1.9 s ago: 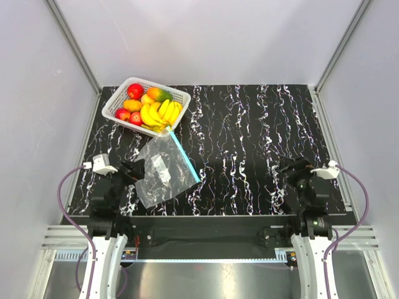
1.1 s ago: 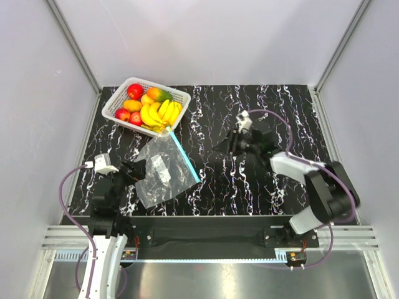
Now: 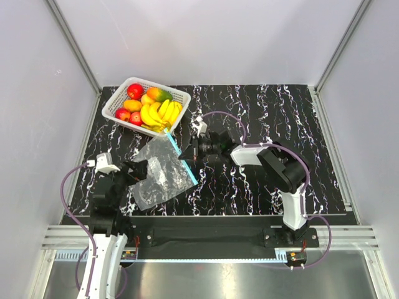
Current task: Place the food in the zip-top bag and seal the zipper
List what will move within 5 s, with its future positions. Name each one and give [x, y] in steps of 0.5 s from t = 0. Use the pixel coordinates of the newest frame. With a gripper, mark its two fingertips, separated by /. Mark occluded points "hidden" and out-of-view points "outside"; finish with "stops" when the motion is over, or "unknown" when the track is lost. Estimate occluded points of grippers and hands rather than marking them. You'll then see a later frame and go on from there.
clear zip-top bag with blue zipper: [163, 171] [192, 144] [218, 143] [207, 140] [191, 137] [190, 138] [190, 139] [191, 140] [200, 142] [207, 142] [211, 140]
robot's left gripper: [129, 165]/[146, 160] [139, 160]/[155, 155] [153, 144]/[169, 140] [151, 151]/[167, 147] [161, 159]/[176, 158] [169, 153]/[185, 156] [178, 146]/[190, 150] [180, 145]/[190, 149] [188, 146]/[188, 146] [194, 149]/[194, 149] [196, 148]/[196, 148]
robot's right gripper: [180, 158]/[180, 158] [200, 141]/[200, 141] [230, 134]/[230, 134] [210, 146]/[210, 146] [195, 137]/[195, 137] [192, 129]/[192, 129] [190, 133]/[190, 133] [188, 134]/[188, 134] [190, 134]/[201, 134] [209, 133]/[218, 133] [216, 151]/[226, 151]

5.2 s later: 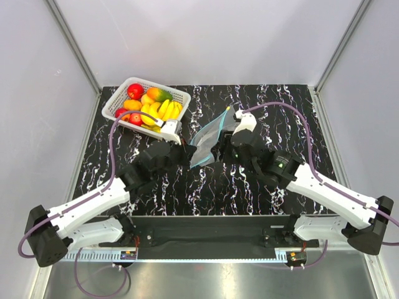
clear zip-top bag with blue zipper: [212, 140] [210, 141] [215, 145] [224, 153] [223, 156] [229, 153] [230, 152] [237, 153] stops
robot's left gripper: [196, 147]/[196, 147] [196, 147]/[196, 147] [189, 152]/[199, 153] [193, 146]/[209, 148] [203, 147]/[209, 148] [204, 151]/[204, 151] [201, 153]/[205, 153] [199, 148]/[211, 149] [168, 135]/[186, 133] [137, 121]/[155, 113] [140, 123]/[157, 115]
robot's right gripper: [213, 149]/[225, 148] [213, 142]/[221, 142] [222, 142]/[222, 142] [222, 151]/[222, 151] [221, 152]/[221, 152] [233, 142]/[233, 142] [238, 139]/[238, 139] [237, 145]/[237, 145] [241, 145]/[241, 145] [239, 144]/[239, 144] [237, 144]/[237, 144]

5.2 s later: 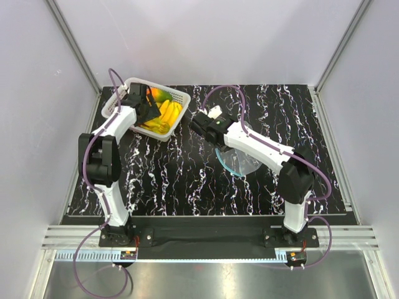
yellow banana bunch: [153, 117] [160, 119] [168, 121] [176, 123] [182, 144] [193, 160] [204, 165] [210, 159] [212, 154] [219, 154] [227, 157]
robot's left gripper: [143, 122]/[157, 116] [143, 118]/[155, 112] [144, 119]/[156, 114] [163, 134]/[174, 133] [163, 155]/[173, 154] [181, 167]/[190, 168] [186, 170]/[197, 171] [192, 161]/[204, 164] [191, 159]/[204, 162] [199, 153]/[212, 155] [210, 153]/[223, 157]

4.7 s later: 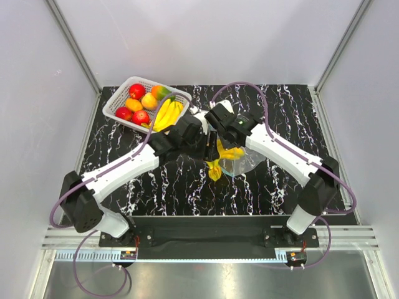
clear zip-top bag with blue zipper: [240, 151] [242, 151] [236, 145] [235, 156] [234, 161] [233, 161] [228, 160] [221, 159] [214, 159] [222, 157] [229, 156]
yellow banana bunch: [224, 156] [230, 158] [228, 150] [235, 160] [237, 165] [235, 165] [229, 165] [219, 165] [209, 166] [225, 162] [238, 161]
robot's left gripper: [205, 152]/[218, 156] [212, 153]/[225, 156] [209, 146]/[221, 145] [209, 147]/[225, 146] [198, 141]/[216, 141] [188, 173]/[203, 173] [203, 172]/[214, 172] [214, 174]/[214, 174] [215, 146]/[215, 146] [209, 155]/[209, 155] [210, 158]/[210, 158]
robot's right gripper: [232, 143]/[232, 143] [234, 143]/[234, 143] [233, 147]/[233, 147] [233, 148]/[233, 148] [231, 151]/[231, 151] [230, 149]/[230, 149] [230, 149]/[230, 149] [230, 148]/[230, 148] [234, 156]/[234, 156] [245, 151]/[245, 151] [244, 149]/[244, 149]

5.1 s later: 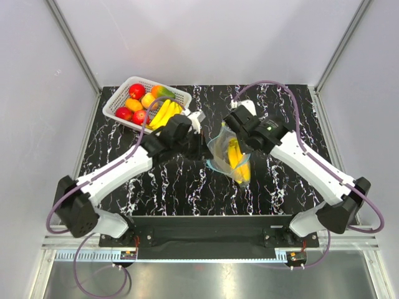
clear zip-top bag with blue zipper: [229, 156] [236, 155] [234, 155] [232, 155] [232, 155] [231, 156] [232, 158] [233, 158] [235, 159] [237, 161] [238, 161]
yellow banana bunch: [239, 161] [249, 159] [248, 159] [247, 160] stops
orange and green mango: [163, 93] [163, 93] [163, 93] [163, 93] [163, 93] [164, 92] [162, 89] [156, 85] [176, 108] [201, 136] [221, 152]
robot's left gripper: [213, 157]/[213, 157] [217, 150]/[218, 150] [173, 134]/[194, 134] [144, 115]/[162, 105] [153, 103]/[165, 91] [162, 101]/[170, 87] [162, 91]/[166, 83] [157, 83]/[162, 77] [185, 128]/[193, 129] [199, 149]/[210, 154] [221, 148]/[233, 155]
robot's right gripper: [249, 146]/[249, 146] [245, 143]/[245, 143] [237, 142]/[237, 142] [237, 142]/[237, 142] [234, 141]/[234, 141] [234, 141]/[234, 141] [236, 143]/[236, 143] [236, 143]/[236, 143] [238, 144]/[238, 144] [240, 145]/[240, 145] [242, 144]/[242, 144]

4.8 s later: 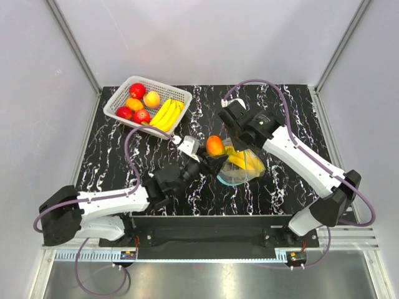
orange and green mango: [216, 149] [229, 156] [242, 163] [247, 167] stops
red apple: [142, 116] [142, 116] [142, 116] [142, 116] hidden [142, 116] [142, 116] [144, 114] [142, 115] [160, 122] [185, 132]
robot's left gripper: [214, 147]/[226, 154] [226, 155]/[238, 161] [225, 153]/[246, 163] [188, 136]/[211, 138] [143, 109]/[164, 102] [142, 112]/[161, 112] [132, 115]/[152, 115] [135, 119]/[152, 117] [136, 119]/[150, 116] [142, 106]/[158, 102] [175, 133]/[189, 132]

